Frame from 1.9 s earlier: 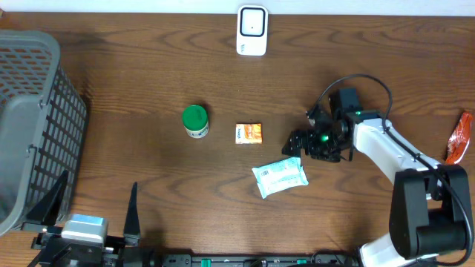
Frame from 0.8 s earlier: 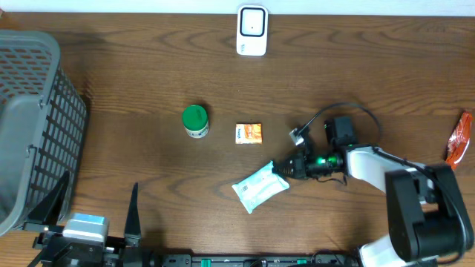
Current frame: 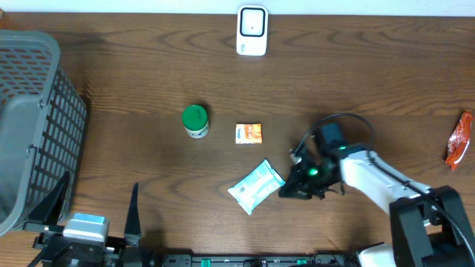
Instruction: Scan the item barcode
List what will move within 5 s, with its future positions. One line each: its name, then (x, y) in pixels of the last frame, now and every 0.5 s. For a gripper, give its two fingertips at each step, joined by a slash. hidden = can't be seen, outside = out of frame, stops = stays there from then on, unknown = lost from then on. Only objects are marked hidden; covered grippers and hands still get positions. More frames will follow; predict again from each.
light blue wipes packet: (256, 187) (262, 186) (274, 186) (283, 184) (286, 183) (286, 183) (281, 180) (278, 167) (275, 159) (270, 159) (258, 148)
small orange tissue pack: (249, 133) (249, 133) (249, 133) (249, 133) (249, 133) (249, 133) (249, 133) (249, 133) (247, 133) (245, 131) (233, 124)
robot's left gripper: (71, 172)/(135, 184) (71, 172)/(135, 184) (71, 172)/(135, 184) (71, 172)/(135, 183) (72, 173)/(135, 185) (73, 173)/(136, 185) (75, 174)/(137, 186) (76, 175)/(138, 188) (79, 177)/(139, 190) stops
robot's right gripper: (281, 194)/(281, 194) (241, 205)/(241, 205) (239, 193)/(239, 193) (283, 147)/(283, 147) (295, 168)/(319, 181) (287, 178)/(308, 198) (281, 186)/(294, 200) (291, 178)/(291, 178) (283, 159)/(283, 159) (277, 180)/(297, 195) (264, 150)/(277, 166)

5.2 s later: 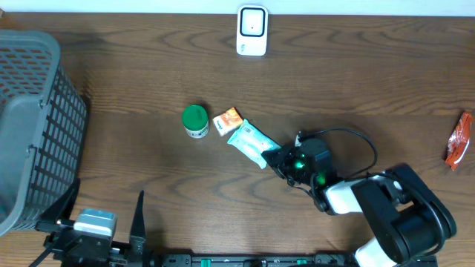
robot's left gripper: (82, 179)/(141, 192) (101, 202)/(151, 215) (112, 227)/(158, 241) stops
robot's right gripper: (265, 158)/(266, 159) (268, 157)/(268, 157) (270, 162)/(293, 165) (258, 146)/(283, 139) (255, 159)/(275, 145) (251, 158)/(269, 144) (253, 158)/(270, 147) (258, 157)/(274, 150) (269, 153)/(269, 153) (278, 148)/(278, 148) (272, 147)/(273, 147)

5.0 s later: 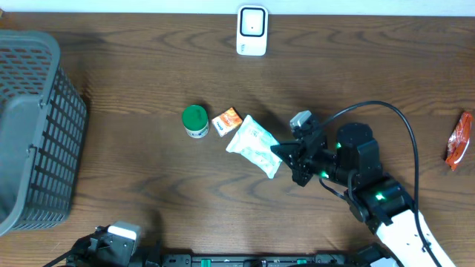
light blue wipes packet: (256, 146) (266, 129) (276, 58) (287, 20) (283, 17) (276, 24) (269, 29) (261, 32) (297, 35) (379, 41) (429, 44)
robot's right gripper: (272, 147)/(273, 147) (285, 126)/(285, 126) (289, 63)/(289, 63) (292, 5)/(292, 4) (277, 28)/(277, 28) (273, 22)/(273, 22) (264, 27)/(264, 27) (252, 35)/(252, 35) (259, 42)/(259, 42) (331, 8)/(331, 8) (449, 71)/(449, 71)

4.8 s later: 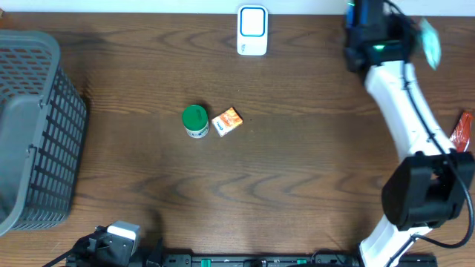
light blue wipes packet: (429, 44) hidden (445, 135) stops
small orange tissue pack: (227, 122) (227, 122) (227, 122) (227, 122) (227, 122) (227, 122) hidden hidden hidden (239, 128) (258, 127)
robot's right gripper: (427, 37)/(427, 37) (469, 105)/(469, 105) (425, 103)/(468, 104) (263, 70)/(295, 57) (213, 116)/(239, 98) (214, 124)/(239, 106) (210, 131)/(234, 112) (220, 132)/(237, 120) (218, 120)/(235, 112) (232, 133)/(251, 132) (249, 135)/(269, 137)

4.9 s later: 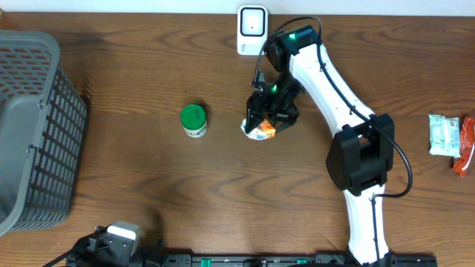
small orange tissue pack: (258, 128) (255, 123) (250, 95) (244, 56) hidden (257, 16) hidden (425, 131) (419, 133) stops
robot's right gripper: (248, 132)/(268, 135) (250, 142)/(269, 144) (244, 102)/(258, 104) (248, 32)/(265, 31) (249, 13)/(265, 12) (255, 26)/(269, 25) (375, 38)/(398, 37) (417, 119)/(440, 126) (395, 58)/(429, 74) (225, 94)/(261, 88) (180, 100)/(214, 107)

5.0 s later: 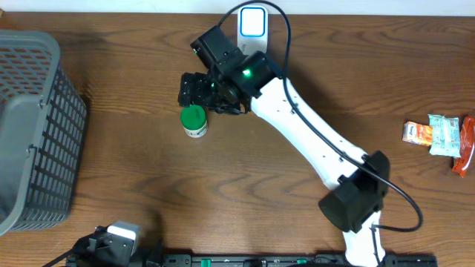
white jar with green lid: (194, 121) (194, 121) (194, 121) (219, 134) (265, 118) (268, 112) (266, 112) (268, 112) (269, 113) stops
robot's right gripper: (180, 100)/(214, 107) (175, 107)/(208, 120) (176, 114)/(206, 127) (194, 125)/(213, 131) (268, 118)/(288, 118) (254, 115)/(285, 114) (249, 113)/(282, 116) (254, 113)/(283, 121) (259, 114)/(279, 119) (253, 118)/(284, 112) (260, 121)/(284, 119)

